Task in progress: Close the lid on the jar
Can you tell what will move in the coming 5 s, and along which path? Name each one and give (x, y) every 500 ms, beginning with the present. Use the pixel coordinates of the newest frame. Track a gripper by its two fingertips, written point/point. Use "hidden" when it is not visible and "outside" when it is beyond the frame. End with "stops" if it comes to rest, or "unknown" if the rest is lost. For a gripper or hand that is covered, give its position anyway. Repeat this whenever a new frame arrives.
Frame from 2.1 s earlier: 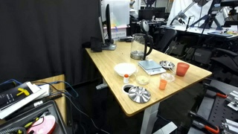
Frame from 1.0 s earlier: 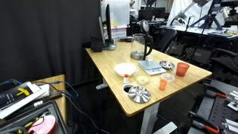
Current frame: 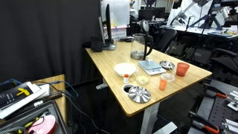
gripper: (177, 7)/(175, 8) (183, 38)/(177, 42) (184, 42)/(178, 46) (181, 49)/(175, 52) (180, 68)/(174, 71) (180, 70)/(173, 73) (178, 74)/(171, 77) (175, 75)/(167, 78) (174, 74)/(166, 77) (173, 74)/(166, 77) (171, 75)/(167, 76)

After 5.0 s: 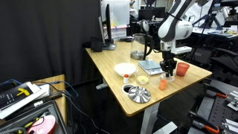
clear glass lid: (168, 77) (165, 72) (162, 65) (156, 63) (148, 64) (144, 65) (144, 67) (145, 68) stops
gripper: (171, 75)/(167, 76) (171, 72)/(168, 72) (168, 62)/(165, 63) (155, 59)/(153, 60) (146, 59)/(144, 61) (146, 63)/(145, 65) (147, 64)/(146, 66) (147, 65)/(145, 67) (147, 65)/(145, 68) (147, 64)/(145, 68) (147, 62)/(144, 67)

